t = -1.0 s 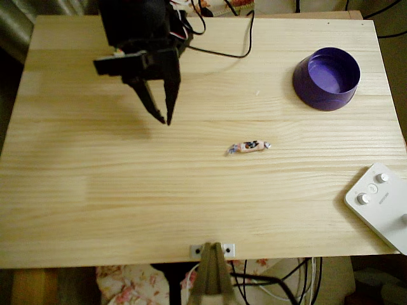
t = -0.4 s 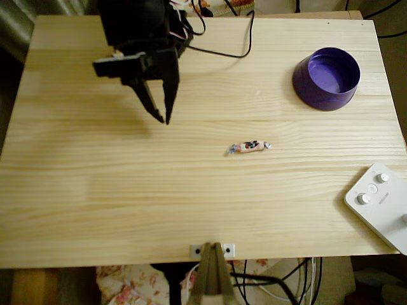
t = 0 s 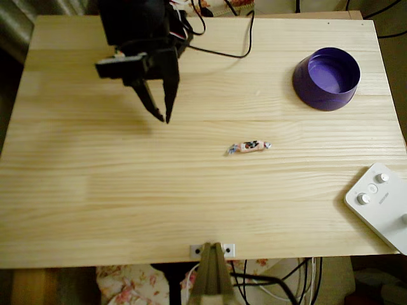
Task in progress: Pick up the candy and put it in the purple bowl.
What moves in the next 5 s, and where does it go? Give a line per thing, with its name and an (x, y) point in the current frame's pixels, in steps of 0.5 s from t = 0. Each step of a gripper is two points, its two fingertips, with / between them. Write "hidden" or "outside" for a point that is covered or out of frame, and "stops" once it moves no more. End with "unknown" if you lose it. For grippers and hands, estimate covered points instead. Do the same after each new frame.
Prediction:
pink wrapped candy: (249, 147) (249, 147) (249, 147) (249, 147) (249, 147) (249, 147) (249, 147) (249, 149) (250, 150) (248, 146) (261, 124)
gripper: (167, 123)/(167, 123) (168, 114)/(167, 114) (194, 120)/(193, 121) (229, 115)/(229, 116) (242, 110)/(242, 111) (258, 131)/(257, 140) (255, 137)/(255, 146) (256, 141)/(256, 151) (252, 144)/(251, 154) (252, 144)/(251, 152) (254, 132)/(253, 140)

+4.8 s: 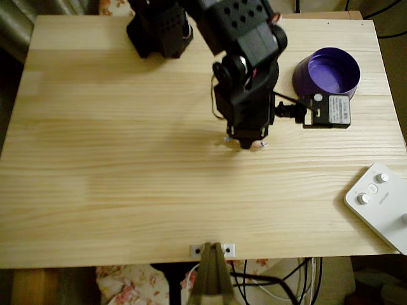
pink wrapped candy: (246, 142) (282, 96) (319, 49) (347, 51) (344, 54) (328, 83) stops
gripper: (248, 137)/(247, 145) (274, 107)/(272, 116) (317, 50)/(315, 58) (348, 51)/(347, 59) (351, 49)/(349, 59) (347, 57)/(345, 68) (313, 83)/(312, 83) (222, 127)/(221, 127) (170, 121)/(170, 121) (161, 124)/(161, 124) (159, 124)/(158, 124)

